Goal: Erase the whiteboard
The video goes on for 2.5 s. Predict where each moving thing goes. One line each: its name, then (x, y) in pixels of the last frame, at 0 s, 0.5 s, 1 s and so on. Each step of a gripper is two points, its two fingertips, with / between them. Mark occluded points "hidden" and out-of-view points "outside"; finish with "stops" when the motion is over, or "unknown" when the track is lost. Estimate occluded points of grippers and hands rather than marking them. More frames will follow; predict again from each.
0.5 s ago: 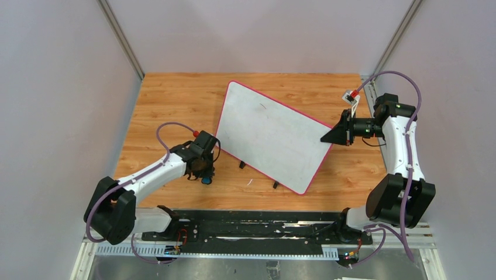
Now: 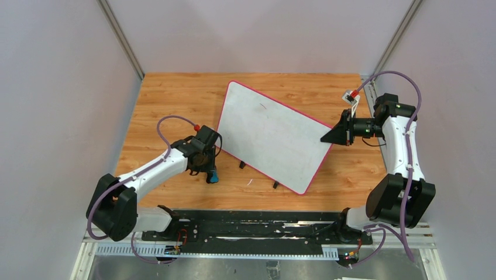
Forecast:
left gripper: (205, 172)/(217, 172) (201, 168)/(214, 168) (198, 163)/(210, 163) (195, 159)/(207, 157) (191, 144)/(203, 140) (193, 141)/(205, 137)
right gripper: (320, 139)/(322, 142) (320, 139)/(322, 142) (321, 139)/(323, 141) (337, 127)/(339, 130) (367, 115)/(371, 119) (352, 135)/(353, 143)

